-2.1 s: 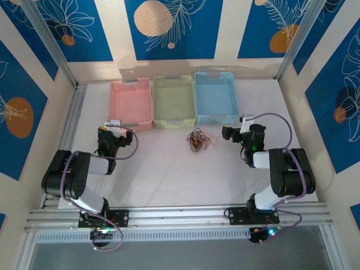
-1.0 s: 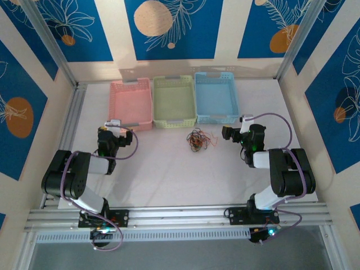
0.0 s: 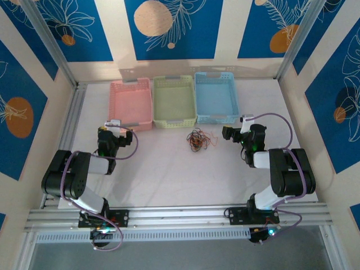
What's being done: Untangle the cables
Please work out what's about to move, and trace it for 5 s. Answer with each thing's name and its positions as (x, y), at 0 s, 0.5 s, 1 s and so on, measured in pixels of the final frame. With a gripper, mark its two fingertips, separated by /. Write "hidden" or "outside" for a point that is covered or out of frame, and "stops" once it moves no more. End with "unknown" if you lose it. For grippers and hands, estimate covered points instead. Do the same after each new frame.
black cable: (195, 138) (195, 138) (195, 138) (195, 138) (195, 138) (180, 137) (171, 132) (168, 133) (168, 135) (168, 137) (165, 135)
orange cable: (201, 140) (201, 140) (201, 140) (201, 141) (201, 141) (186, 140) (178, 136) (175, 137) (174, 138) (174, 140) (172, 140)
dark green cable: (197, 141) (197, 141) (197, 141) (197, 142) (197, 142) (183, 140) (174, 136) (172, 138) stops
robot's left gripper: (108, 127)/(127, 128) (103, 120)/(124, 121) (111, 122)/(129, 120) (115, 132)/(132, 131) (120, 129)/(136, 128) (144, 121)/(155, 121) (157, 131)/(166, 134) (161, 133)/(171, 137) (152, 133)/(160, 134) (155, 134)/(163, 136) (159, 134)/(160, 134)
robot's right gripper: (226, 126)/(244, 125) (227, 117)/(247, 115) (225, 112)/(239, 119) (195, 132)/(211, 133) (193, 138)/(203, 138) (184, 135)/(185, 135) (171, 134)/(172, 133) stops

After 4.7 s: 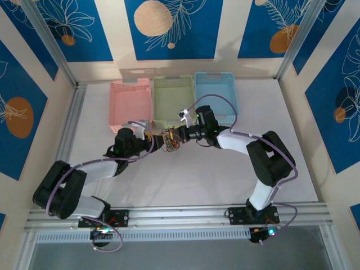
black cable: (168, 137) (163, 134) (162, 136) (161, 136) (161, 136) (160, 135) (156, 129) (152, 130) (148, 131) stops
orange cable: (174, 140) (170, 141) (168, 141) (167, 140) (168, 140) (173, 138) (180, 134) (176, 138) (172, 142) stops
dark green cable: (172, 141) (169, 139) (167, 140) (166, 140) (167, 140) (171, 138) (178, 134) (173, 138) (169, 143) stops
robot's left gripper: (156, 134)/(164, 136) (157, 133)/(157, 133) (156, 133)/(157, 134) (157, 133)/(157, 133) (157, 133)/(157, 133) (156, 133)/(157, 133) (146, 133)/(146, 133) (135, 132)/(135, 132) stops
robot's right gripper: (169, 135)/(170, 135) (168, 135)/(174, 132) (175, 131)/(182, 128) (168, 131)/(175, 128) (172, 132)/(179, 130) (178, 129)/(178, 128) (190, 126)/(190, 126) (198, 122)/(202, 123) (177, 127)/(181, 126) (171, 135)/(175, 134) (172, 136)/(175, 135)

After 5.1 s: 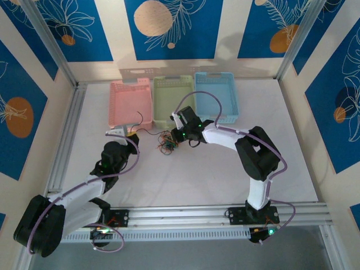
black cable: (147, 131) (144, 131) (140, 132) (137, 132) stops
orange cable: (170, 142) (174, 141) (181, 141) (187, 143) stops
robot's left gripper: (135, 132)/(135, 132) (132, 133)/(132, 133) (118, 135)/(118, 135) (114, 137)/(115, 137) stops
robot's right gripper: (173, 135)/(174, 135) (183, 131)/(184, 131) (226, 129)/(227, 129) (245, 132)/(245, 132) (251, 126)/(261, 140) (205, 117)/(216, 120) (191, 126)/(199, 126) (195, 137)/(202, 136) (196, 136)/(201, 136) (194, 133)/(204, 132) (198, 139)/(207, 139)

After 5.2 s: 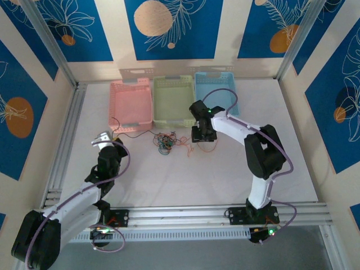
orange cable: (188, 142) (188, 142) (194, 140) (200, 138) (206, 136) (215, 139) (211, 141) stops
dark green cable: (165, 144) (165, 144) (172, 142) (179, 140) (185, 139) (180, 147) stops
robot's left gripper: (116, 138)/(116, 138) (116, 138)/(116, 138) (116, 138)/(116, 138) (116, 138)/(116, 138) (115, 138)/(116, 138) (106, 141)/(107, 141) (106, 142)/(107, 142) (108, 142)/(108, 142) stops
robot's right gripper: (197, 140)/(205, 140) (197, 143)/(205, 142) (199, 144)/(203, 144) (204, 140)/(204, 140) (258, 128)/(259, 128) (283, 136)/(283, 137) (261, 130)/(266, 137) (216, 131)/(221, 134) (195, 138)/(200, 142) (188, 138)/(192, 143) (188, 139)/(191, 142)

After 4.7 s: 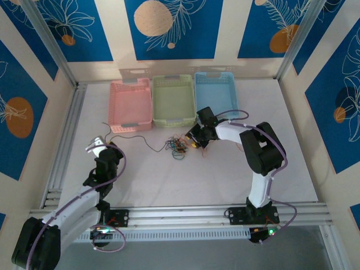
black cable: (136, 137) (136, 137) (136, 137) (136, 137) (136, 137) (136, 137) (136, 137) (130, 135) (129, 135) (138, 135) (159, 124)
orange cable: (209, 142) (209, 142) (209, 142) (209, 142) (209, 142) (209, 142) (211, 141) (233, 142) (229, 143) (211, 145) (209, 146)
dark green cable: (178, 147) (178, 147) (178, 147) (178, 147) (178, 147) (178, 147) (179, 147) (212, 139) (224, 137) (206, 139) (202, 139)
robot's left gripper: (109, 143)/(110, 142) (110, 143)/(110, 142) (110, 143)/(110, 142) (110, 142)/(110, 142) (110, 142)/(110, 142) (110, 142)/(110, 142) (110, 142)/(110, 142) (107, 141)/(108, 141) (112, 142)/(112, 141) (123, 136)/(123, 136) (141, 124)/(141, 124)
robot's right gripper: (187, 138)/(191, 143) (189, 138)/(192, 141) (190, 135)/(195, 140) (189, 139)/(193, 144) (187, 141)/(191, 146) (188, 142)/(190, 145) (195, 136)/(195, 136) (257, 131)/(257, 131) (217, 124)/(217, 124) (200, 131)/(201, 131) (203, 135)/(203, 135)

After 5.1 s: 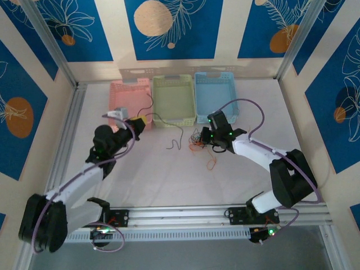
black cable: (164, 121) (168, 83) (171, 93) (174, 104) stops
orange cable: (209, 146) (209, 146) (209, 146) (209, 146) (209, 146) (208, 146) (206, 146) (206, 146) (205, 146) (201, 148) (198, 150)
dark green cable: (201, 139) (201, 139) (201, 139) (201, 139) (201, 139) (202, 140) (202, 140) (202, 140) (202, 140) (196, 142) (191, 143)
robot's left gripper: (144, 117)/(144, 117) (150, 73)/(151, 73) (173, 78)/(173, 78) (165, 94)/(173, 95) (155, 104)/(167, 105) (159, 140)/(168, 143) (168, 138)/(174, 139) (163, 131)/(170, 132) (177, 136)/(184, 142) (178, 138)/(185, 143) (180, 140)/(180, 140)
robot's right gripper: (204, 135)/(204, 135) (205, 138)/(206, 138) (205, 139)/(206, 139) (205, 139)/(206, 139) (204, 138)/(205, 138) (193, 134)/(193, 134) (185, 134)/(185, 134) (186, 131)/(186, 131) (177, 125)/(177, 125) (172, 129)/(172, 129) (172, 129)/(174, 130)

